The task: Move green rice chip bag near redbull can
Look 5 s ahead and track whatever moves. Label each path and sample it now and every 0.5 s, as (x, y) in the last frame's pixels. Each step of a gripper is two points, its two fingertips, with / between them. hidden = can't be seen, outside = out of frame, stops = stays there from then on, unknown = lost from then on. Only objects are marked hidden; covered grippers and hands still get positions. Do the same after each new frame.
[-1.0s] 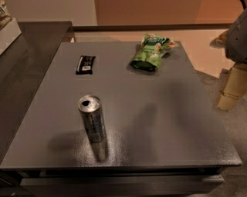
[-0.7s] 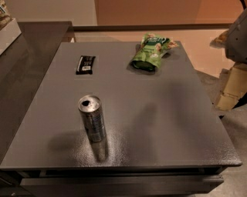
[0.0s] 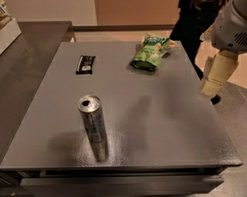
robot gripper with tan fingers: (203, 98)/(201, 38) (182, 81)/(195, 33) (163, 69)/(191, 35) (149, 61)/(191, 40) (142, 55)/(190, 44) (137, 50)/(186, 46) (133, 47)/(181, 46) (135, 50)/(175, 49) (137, 54)/(166, 53) (140, 55)/(161, 53) (141, 53)/(159, 51)

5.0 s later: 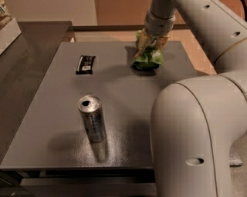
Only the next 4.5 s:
green rice chip bag: (149, 50) (146, 51) (142, 54) (138, 66) (135, 78) (131, 90) (129, 98) (127, 103) (127, 105) (128, 109)
robot gripper with tan fingers: (141, 53)/(159, 51) (141, 55)/(156, 51) (139, 60)/(152, 54) (139, 73)/(148, 66) (139, 86)/(146, 77) (137, 97)/(143, 88) (135, 105)/(141, 96) (134, 111)/(140, 101) (133, 113)/(139, 103) (131, 114)/(142, 98)

